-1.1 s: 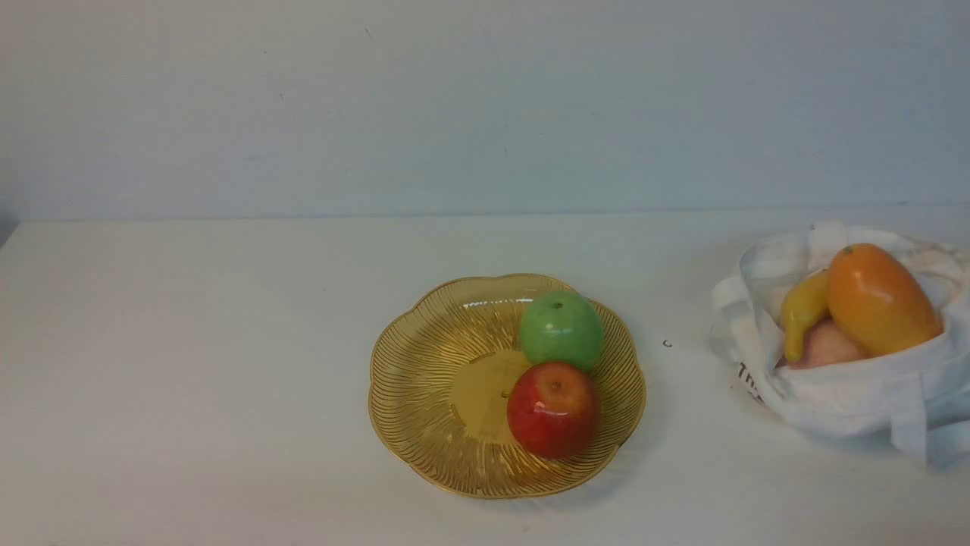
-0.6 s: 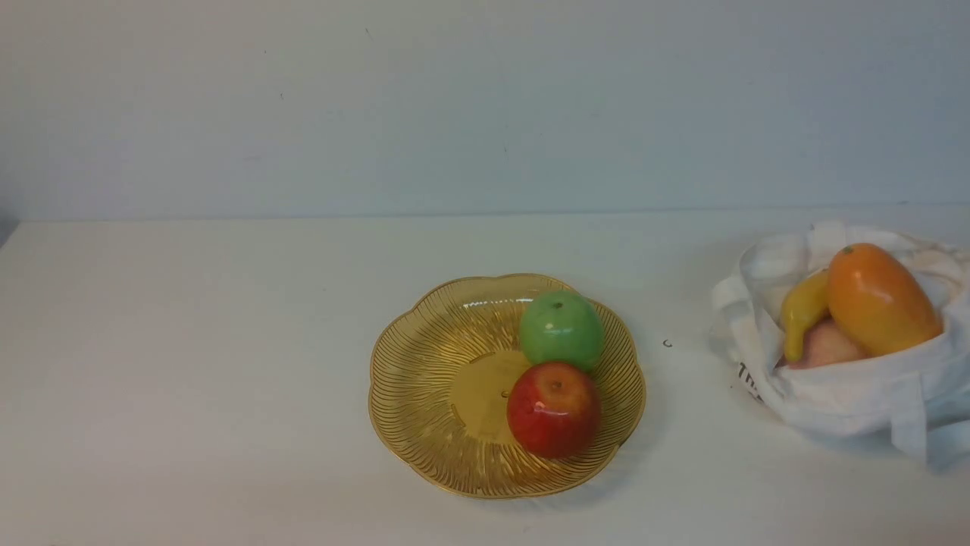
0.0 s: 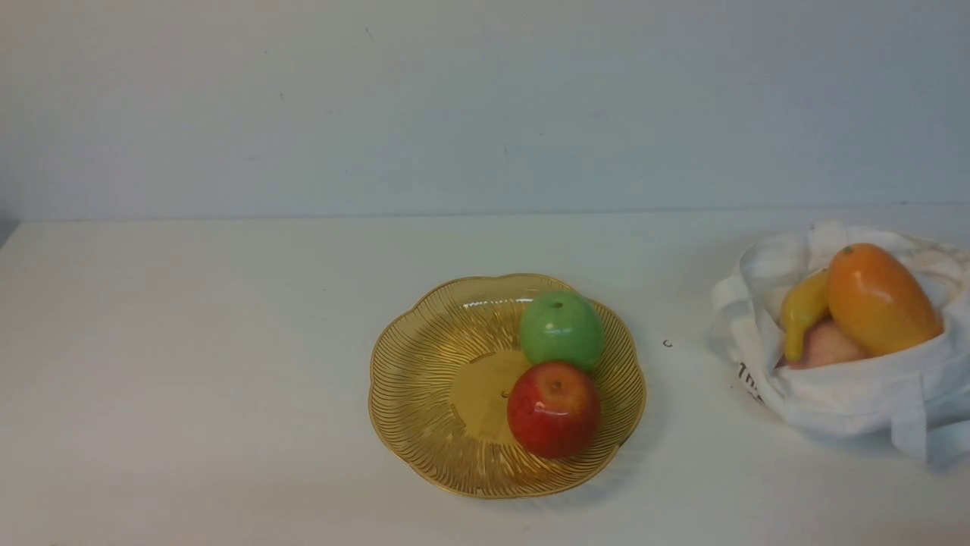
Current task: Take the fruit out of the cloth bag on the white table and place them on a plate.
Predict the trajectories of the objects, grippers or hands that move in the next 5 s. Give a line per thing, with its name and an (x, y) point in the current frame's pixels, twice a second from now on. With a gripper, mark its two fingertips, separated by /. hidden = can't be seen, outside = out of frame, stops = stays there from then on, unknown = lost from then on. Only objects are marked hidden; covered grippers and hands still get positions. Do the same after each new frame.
orange-yellow mango: (884, 303) (884, 303) (884, 303) (884, 303) (884, 303) (887, 300) (905, 285) (759, 209) (643, 280) (527, 352) (457, 385)
robot's right gripper: outside outside outside outside (850, 242)/(929, 233) (820, 288)/(898, 259) (843, 239)/(912, 218) (710, 141)/(773, 140) (461, 271)/(512, 268) (437, 312)/(492, 304) (454, 259)/(505, 250)

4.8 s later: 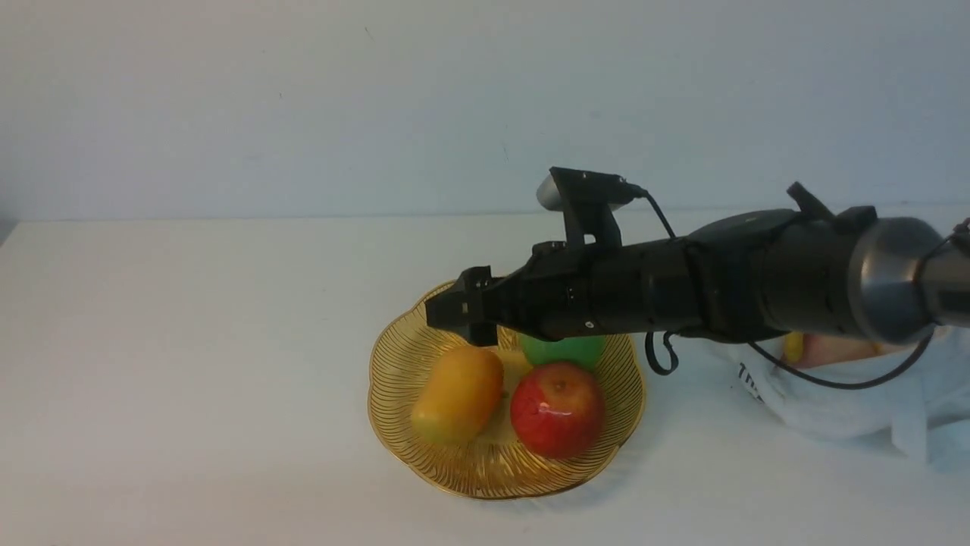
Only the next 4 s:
orange-yellow mango: (458, 394) (456, 370) stops
robot's right gripper: (433, 311)/(496, 303) (619, 34)/(624, 32) outside outside outside outside stops

